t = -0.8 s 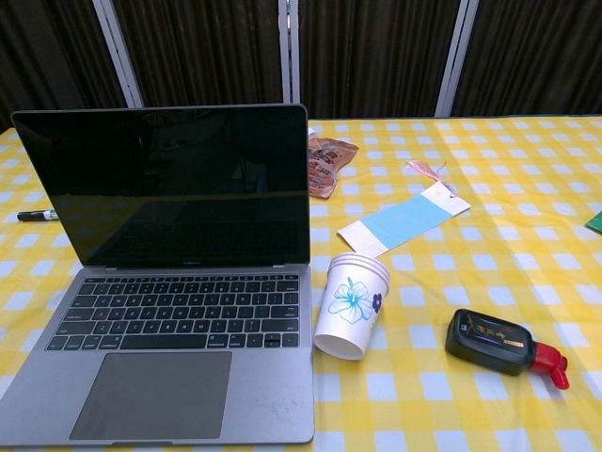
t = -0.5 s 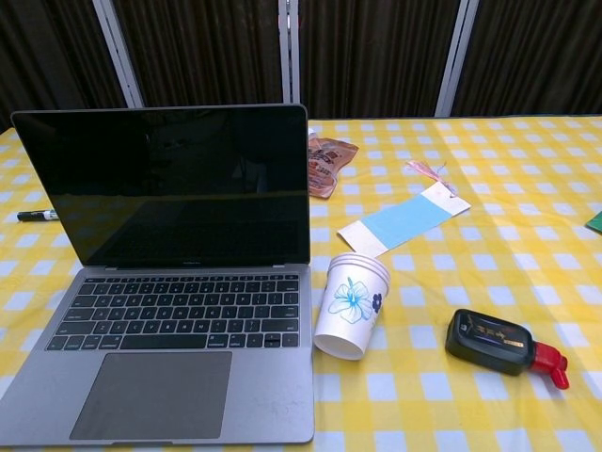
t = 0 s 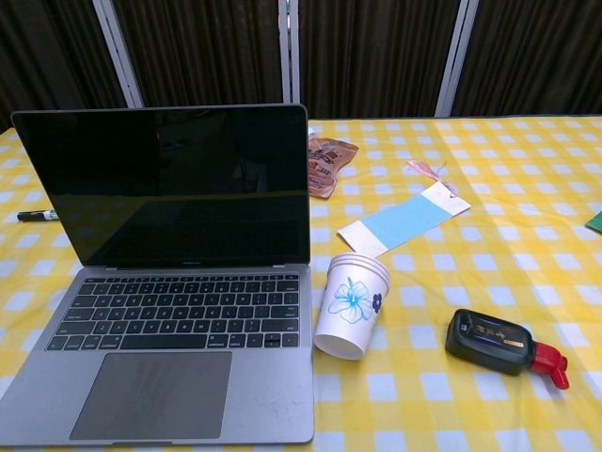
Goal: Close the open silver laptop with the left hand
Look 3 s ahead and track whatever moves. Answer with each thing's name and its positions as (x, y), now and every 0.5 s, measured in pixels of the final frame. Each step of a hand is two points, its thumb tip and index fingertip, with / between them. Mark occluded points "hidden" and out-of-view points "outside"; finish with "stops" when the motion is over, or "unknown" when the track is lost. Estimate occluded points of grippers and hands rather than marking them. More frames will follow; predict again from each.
silver laptop: (166, 275) (166, 275) (163, 277) (160, 289) (157, 331) (157, 355) (158, 356)
left robot hand: outside (120, 73)/(184, 111) (114, 76)/(174, 118) (96, 93)/(152, 144) (68, 167)/(125, 231) (74, 257)/(126, 322) (100, 321)/(144, 379)

